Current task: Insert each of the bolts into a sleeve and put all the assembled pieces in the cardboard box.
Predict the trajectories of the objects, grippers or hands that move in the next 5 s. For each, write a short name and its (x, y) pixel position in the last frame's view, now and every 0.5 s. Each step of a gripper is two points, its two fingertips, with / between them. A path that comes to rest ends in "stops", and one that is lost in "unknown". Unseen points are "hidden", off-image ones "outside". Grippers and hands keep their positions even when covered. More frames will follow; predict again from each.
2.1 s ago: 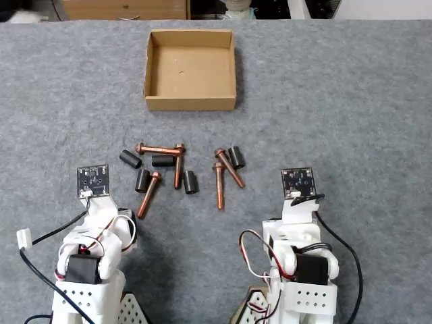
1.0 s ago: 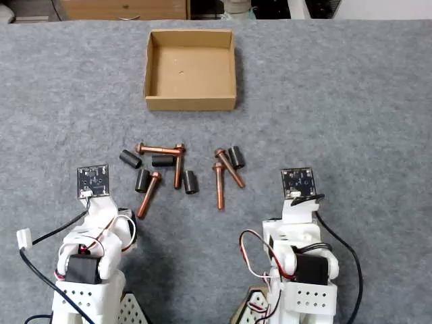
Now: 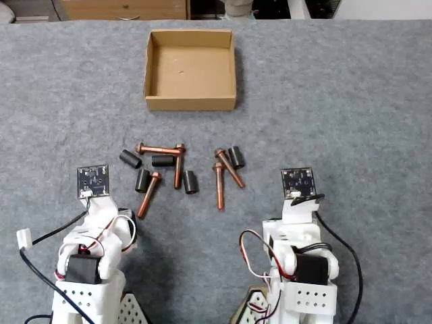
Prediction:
right gripper: (274, 220)/(283, 219) (274, 220)/(283, 219) (274, 220)/(283, 219) (274, 220)/(283, 219) (273, 209)/(283, 207) (270, 180)/(282, 177) (261, 164)/(277, 158) (232, 161)/(251, 155) (227, 159)/(246, 153) stops

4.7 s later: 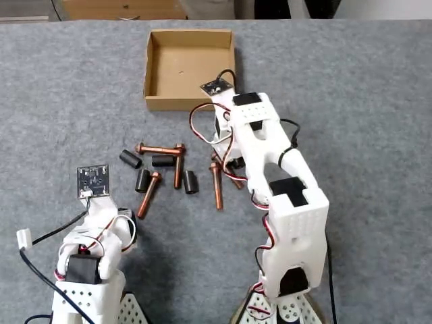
black sleeve: (236, 157) (237, 157) (238, 157) (245, 144) (261, 137) hidden hidden hidden hidden hidden hidden
left gripper: (119, 211)/(128, 211) (119, 211)/(128, 211) (119, 211)/(128, 211) (119, 211)/(128, 211) (115, 190)/(126, 191) (125, 177)/(140, 180) (146, 180)/(164, 184) (145, 180)/(161, 185) (144, 180)/(158, 185) (144, 180)/(156, 183) (141, 176)/(152, 178)
right gripper: (227, 161)/(246, 155) (230, 160)/(245, 155) (232, 159)/(245, 154) (237, 146)/(251, 141) (253, 139)/(267, 134) (261, 142)/(276, 137) (262, 144)/(276, 140) (262, 144)/(276, 140) (262, 144)/(276, 140) (262, 144)/(276, 140) (262, 140)/(277, 136)

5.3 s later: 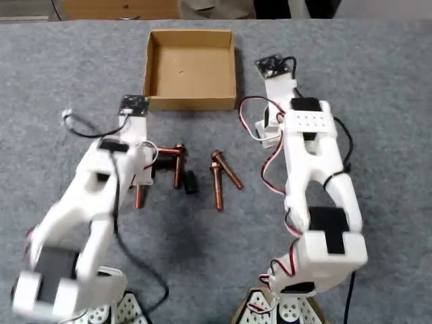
black sleeve: hidden hidden (247, 146) (217, 149) (212, 161) (202, 169) (201, 166) (200, 163) stops
copper bolt: (140, 185) (125, 161) (123, 150) (132, 146) (163, 124) (166, 113) (174, 119) (183, 125) (188, 129) (189, 129) (192, 127)
left gripper: (136, 171)/(147, 173) (119, 146)/(131, 146) (116, 134)/(127, 133) (124, 128)/(134, 126) (152, 109)/(167, 107) (153, 101)/(169, 99) (161, 106)/(177, 104) (169, 111)/(185, 110) (175, 114)/(190, 113) (176, 114)/(192, 113) (179, 112)/(194, 111)
right gripper: (263, 135)/(277, 130) (250, 126)/(263, 118) (238, 151)/(255, 142) (208, 153)/(225, 144) (203, 163)/(221, 156) (194, 174)/(210, 165) (193, 171)/(209, 162) (192, 168)/(207, 159) stops

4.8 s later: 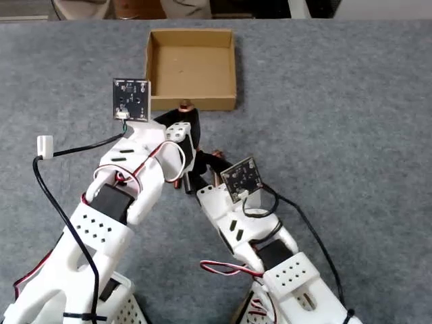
copper bolt: (192, 126) (192, 128) (190, 130) (190, 130) (190, 131) (191, 134) (193, 134) (193, 134) (193, 137) stops
left gripper: (179, 111)/(194, 110) (179, 113)/(194, 111) (177, 115)/(192, 114) (176, 117)/(192, 115) (175, 118)/(191, 116) (178, 121)/(194, 120) (179, 121)/(195, 120) (180, 121)/(196, 120) (178, 125)/(201, 124) (178, 127)/(208, 129) (179, 127)/(211, 132)

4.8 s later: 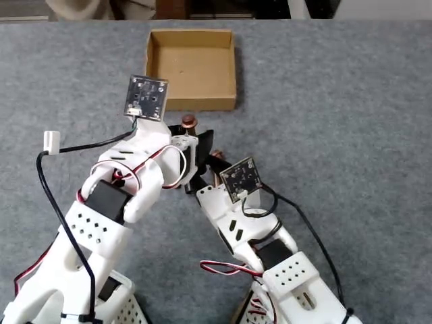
black sleeve: (199, 163) (199, 161) (200, 158) (203, 151) (205, 139) (211, 93) hidden hidden hidden (185, 74) (185, 74)
copper bolt: (194, 139) (194, 138) (195, 139) (203, 146) (205, 134) (209, 88) (199, 81) (189, 74) (182, 70) stops
left gripper: (180, 127)/(212, 131) (179, 126)/(210, 132) (177, 124)/(208, 132) (167, 117)/(198, 123) (144, 114)/(172, 116) (103, 127)/(116, 126) (102, 134)/(115, 135) (102, 141)/(114, 143) (102, 145)/(114, 144) (112, 143)/(124, 135) (129, 148)/(143, 136)
right gripper: (192, 167)/(207, 158) (192, 166)/(207, 155) (192, 162)/(208, 151) (194, 154)/(211, 142) (195, 137)/(214, 130) (200, 90)/(218, 83) (192, 85)/(208, 78) (185, 80)/(199, 73) (181, 77)/(196, 69) (191, 78)/(209, 69) (232, 85)/(251, 79)

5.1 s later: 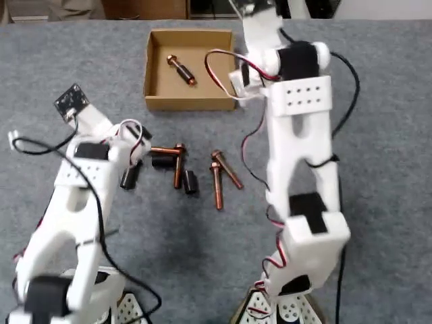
copper bolt: (159, 149) (159, 149) (159, 149) (159, 148) (159, 148) (159, 148) (154, 137) (147, 122) (141, 107) (121, 132) (101, 156)
left gripper: (132, 149)/(145, 137) (137, 155)/(149, 140) (138, 154)/(147, 140) (139, 154)/(147, 140) (141, 153)/(148, 140) (143, 152)/(148, 141) (140, 138)/(146, 128) (135, 121)/(142, 112) (130, 103)/(138, 96) (110, 127)/(119, 120) (90, 151)/(99, 145)
right gripper: (240, 87)/(259, 82) (278, 120)/(298, 119) (277, 120)/(297, 118) (276, 119)/(296, 117) (275, 119)/(295, 117) (275, 119)/(294, 116) (264, 122)/(283, 118) (251, 127)/(269, 120) (238, 131)/(254, 122) (204, 148)/(219, 137) (169, 165)/(183, 153)

